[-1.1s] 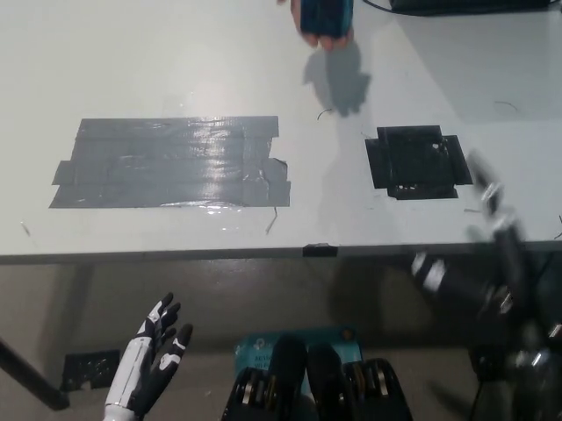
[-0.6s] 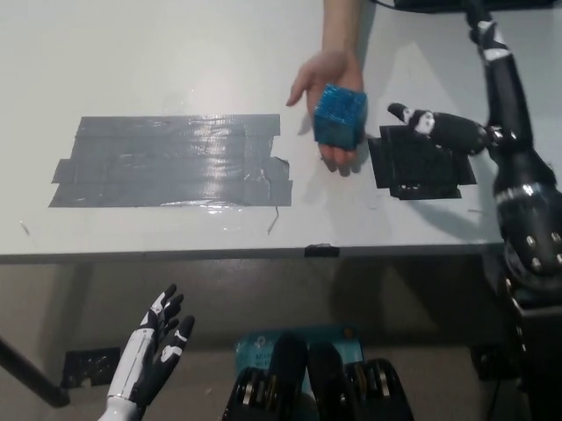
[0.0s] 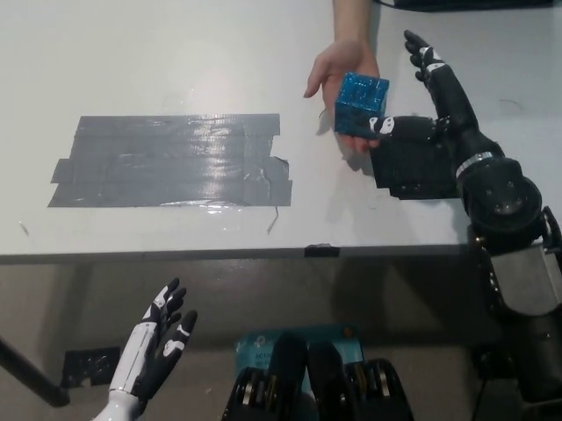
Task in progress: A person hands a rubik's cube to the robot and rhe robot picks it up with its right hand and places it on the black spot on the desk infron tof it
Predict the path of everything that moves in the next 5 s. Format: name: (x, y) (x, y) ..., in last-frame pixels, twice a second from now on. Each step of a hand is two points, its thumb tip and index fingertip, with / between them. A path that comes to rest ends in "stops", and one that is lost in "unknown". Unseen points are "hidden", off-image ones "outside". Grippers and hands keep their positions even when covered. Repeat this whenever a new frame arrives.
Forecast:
blue cube: (361, 106) (370, 98) (374, 89) (371, 80) (378, 80) (397, 38) (421, 109) (411, 143) (398, 136) stops
left robot hand: (193, 311)/(177, 279) (192, 310)/(178, 278) (195, 305)/(182, 272) (196, 299)/(183, 266) (198, 291)/(184, 256) (200, 289)/(184, 254) (198, 289)/(182, 253) (200, 291)/(182, 254) (203, 294)/(182, 255) (200, 295)/(181, 256) (197, 296)/(177, 258)
right robot hand: (354, 122)/(407, 32) (364, 121)/(409, 34) (357, 103)/(394, 19) (355, 113)/(377, 40) (367, 103)/(388, 52) (385, 61)/(413, 3) (406, 132)/(432, 77) (391, 165)/(417, 92) (374, 130)/(420, 36) (374, 165)/(440, 62) (371, 274)/(429, 156)
human hand: (306, 96)/(348, 152) (321, 89)/(356, 142) (330, 80)/(362, 134) (322, 67)/(356, 122) (335, 68)/(362, 117) outside outside outside outside outside outside

